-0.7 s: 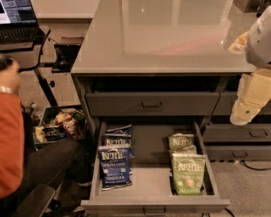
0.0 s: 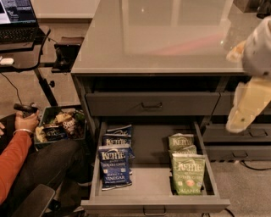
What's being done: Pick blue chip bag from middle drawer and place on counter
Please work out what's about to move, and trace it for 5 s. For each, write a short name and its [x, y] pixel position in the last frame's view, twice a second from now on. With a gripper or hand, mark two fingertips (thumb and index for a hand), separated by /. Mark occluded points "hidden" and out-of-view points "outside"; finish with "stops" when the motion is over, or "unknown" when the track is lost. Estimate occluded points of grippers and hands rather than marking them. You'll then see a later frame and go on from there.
robot gripper: [232, 130]/[228, 58] [215, 148]/[216, 84] [197, 166]/[203, 111] [193, 167]/[201, 113] [181, 173]/[192, 121] [161, 176]/[174, 128] [145, 173]/[159, 131] [143, 174]/[156, 132] [137, 177]/[147, 134] [131, 178]/[137, 136] [128, 177]/[132, 136]
human hand on the right: [19, 112]/[34, 108] [11, 102]/[26, 95] [2, 92]/[18, 82] [1, 90]/[7, 82] [3, 107]/[19, 99] [1, 104]/[10, 95] [0, 89]/[1, 81] [0, 106]/[7, 97] [0, 105]/[7, 96] stops

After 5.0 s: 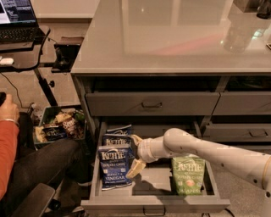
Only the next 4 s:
blue chip bag: [115, 167] [115, 167] [115, 168] [115, 169] [115, 173] [115, 175] [114, 174] [113, 171] [112, 163]
robot gripper: [128, 177]/[132, 136] [123, 175]/[127, 136] [119, 176]/[124, 139] [115, 176]/[121, 144] [113, 171]/[116, 149] [113, 166]/[115, 155] [113, 165]/[115, 156] [113, 162]/[114, 154] [113, 156]/[113, 148]
human hand on the right: [0, 104]/[8, 95] [0, 109]/[8, 101] [0, 112]/[6, 104] [0, 113]/[5, 106] [0, 113]/[7, 106] [1, 121]/[15, 113] [1, 117]/[15, 112] [5, 101]/[17, 99] [21, 75]/[42, 83]

